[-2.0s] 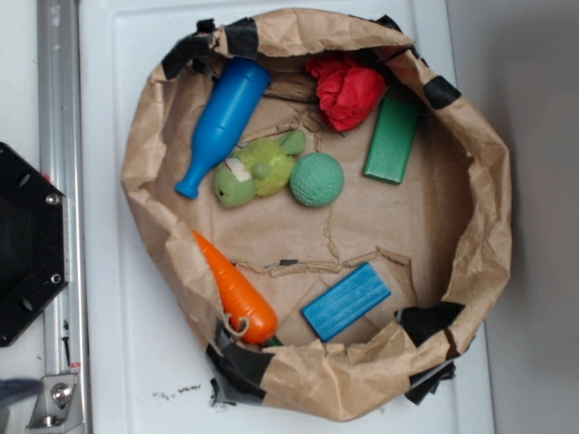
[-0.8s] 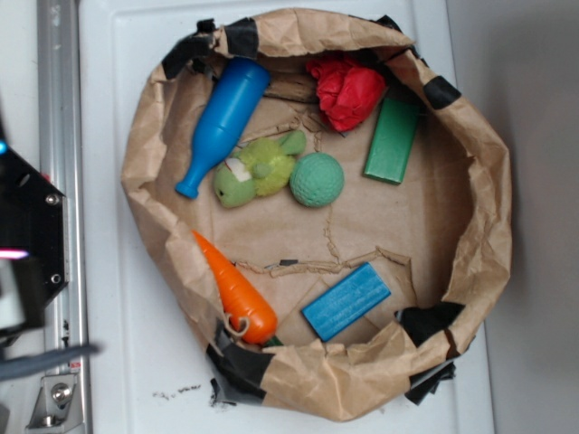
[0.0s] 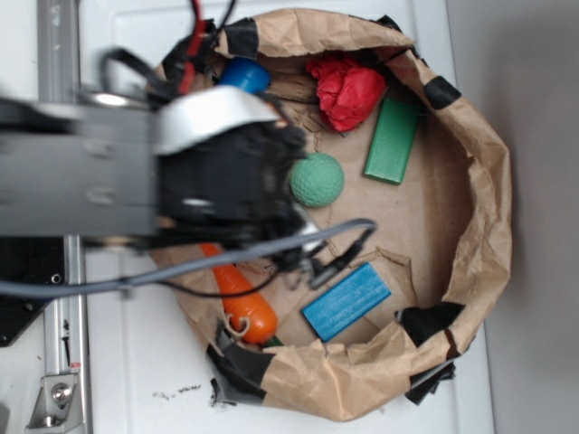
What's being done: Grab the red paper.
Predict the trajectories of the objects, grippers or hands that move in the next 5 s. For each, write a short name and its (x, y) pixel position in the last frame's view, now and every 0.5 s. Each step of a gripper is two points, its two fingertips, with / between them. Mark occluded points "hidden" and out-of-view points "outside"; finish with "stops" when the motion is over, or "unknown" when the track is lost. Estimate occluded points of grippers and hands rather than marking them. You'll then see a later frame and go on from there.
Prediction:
crumpled red paper: (346, 90) (346, 90) (346, 90) (346, 90) (346, 90) hidden hidden (335, 92) stops
robot's right gripper: (244, 159)/(299, 240) (293, 114)/(350, 181) (276, 77)/(328, 154) (277, 76)/(329, 153) (307, 68)/(355, 134) (330, 67)/(371, 130) (331, 72)/(354, 112) (283, 167)/(289, 194) (299, 123)/(304, 150) (308, 88)/(331, 141) (301, 60)/(339, 138)

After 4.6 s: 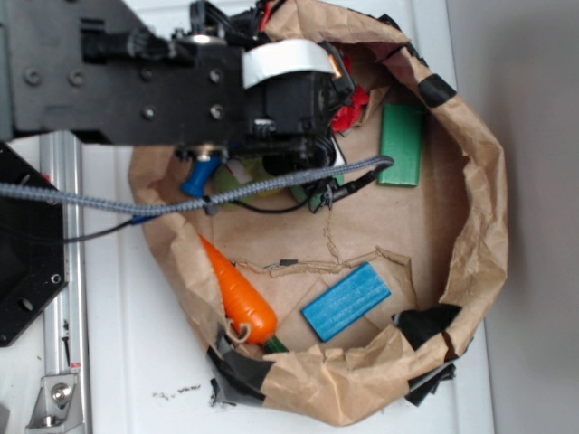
crumpled red paper: (335, 92) (335, 92) hidden hidden hidden hidden hidden hidden hidden hidden (369, 156)
green ball: (317, 179) (318, 178) (325, 174) (332, 169) (338, 165) hidden hidden hidden hidden hidden (328, 205)
green plush turtle: (257, 171) (257, 171) (259, 171) (260, 171) (261, 172) (257, 172) (252, 172) (251, 173) (252, 179) (253, 185) (254, 188)
robot's right gripper: (306, 81)/(334, 143) (304, 58)/(342, 135) (326, 74)/(360, 146) (347, 73)/(377, 131) (351, 74)/(375, 123) (345, 85)/(367, 133) (305, 182)/(307, 222) (304, 186)/(302, 219) (329, 101)/(342, 170) (320, 116)/(346, 193) (349, 134)/(369, 206)

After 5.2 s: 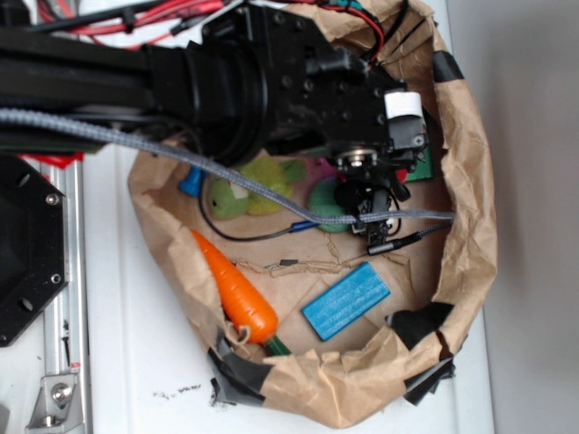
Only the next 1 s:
crumpled red paper: (376, 159) (377, 148) (360, 119)
green ball: (333, 204) (327, 200) (311, 203)
robot's right gripper: (358, 130)/(376, 203) (359, 132)/(374, 185) (333, 104)/(349, 166)

